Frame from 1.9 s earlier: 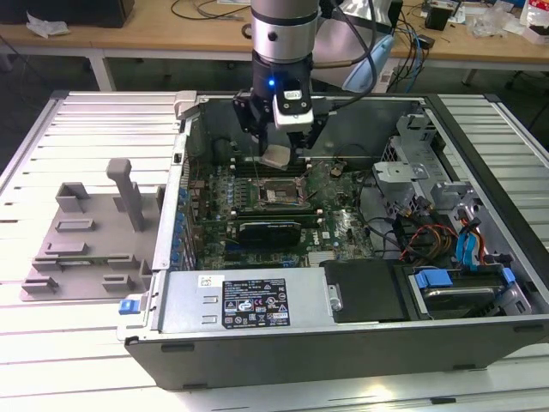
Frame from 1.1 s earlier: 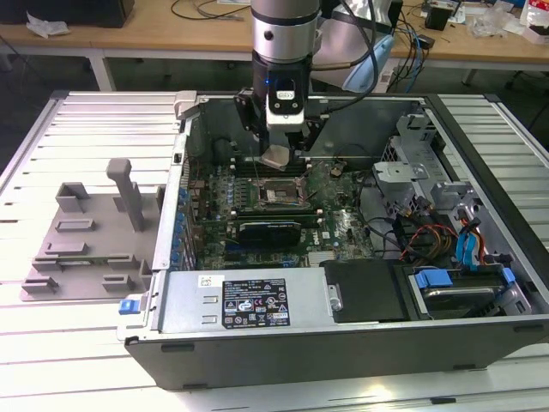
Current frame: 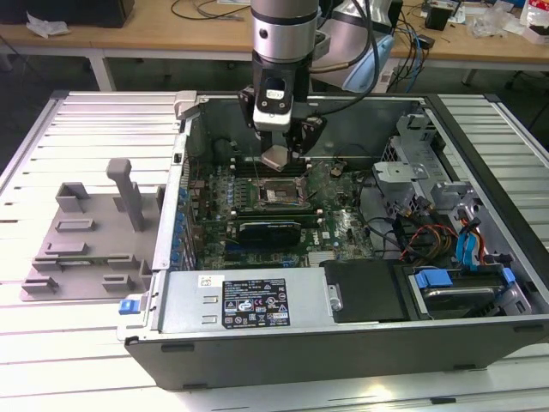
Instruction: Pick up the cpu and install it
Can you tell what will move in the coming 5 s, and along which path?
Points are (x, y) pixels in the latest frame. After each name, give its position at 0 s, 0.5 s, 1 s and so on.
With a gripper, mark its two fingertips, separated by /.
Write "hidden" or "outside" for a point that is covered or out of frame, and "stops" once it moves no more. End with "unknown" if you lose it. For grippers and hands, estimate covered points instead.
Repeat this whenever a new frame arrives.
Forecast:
gripper: (290, 165)/(268, 153) (290, 166)/(269, 153) (289, 167)/(270, 153) (288, 167)/(271, 152) (288, 168)/(272, 152) (287, 168)/(272, 152) (286, 169)/(273, 152) (285, 170)/(275, 153) (283, 171)/(276, 153) stops

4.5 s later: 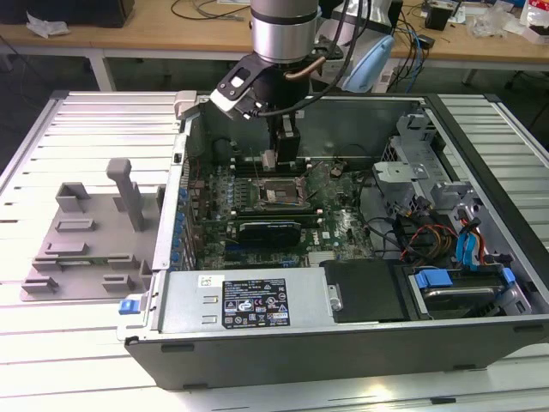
square silver CPU: (275, 160) (275, 162) (275, 164) (275, 166) (275, 168) (275, 170) (275, 172) (275, 175) (276, 178) (277, 180) (279, 182)
gripper: (281, 171)/(277, 153) (281, 173)/(277, 155) (281, 175)/(277, 157) (281, 178)/(277, 159) (281, 179)/(277, 161) (281, 181)/(277, 163) (281, 184)/(277, 166) (280, 186)/(277, 167) (280, 189)/(276, 171) (283, 192)/(279, 174) (284, 193)/(280, 175)

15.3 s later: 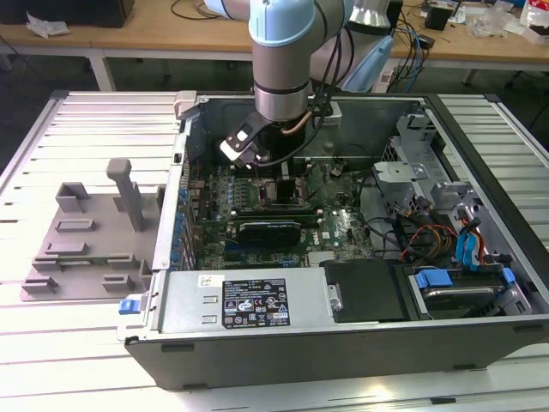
gripper: (282, 204)/(280, 186) (283, 204)/(280, 187) (283, 204)/(280, 187) (283, 205)/(280, 185) (283, 202)/(281, 182) (284, 200)/(281, 180) (283, 196)/(281, 185) (282, 191)/(282, 191) stops

